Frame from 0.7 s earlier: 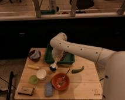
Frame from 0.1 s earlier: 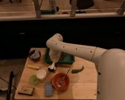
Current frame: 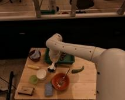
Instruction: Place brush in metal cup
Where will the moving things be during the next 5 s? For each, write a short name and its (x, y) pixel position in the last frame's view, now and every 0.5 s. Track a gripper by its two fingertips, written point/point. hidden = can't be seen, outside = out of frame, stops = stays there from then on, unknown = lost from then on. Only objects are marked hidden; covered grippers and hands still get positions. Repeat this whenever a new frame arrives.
white dish brush with black bristles: (53, 66) (53, 67) (55, 68) (62, 72) stops
robot's right gripper: (55, 63)/(53, 62) (58, 64)/(50, 62) (60, 65)/(47, 62) (60, 65)/(47, 62) (60, 64)/(48, 62) stops

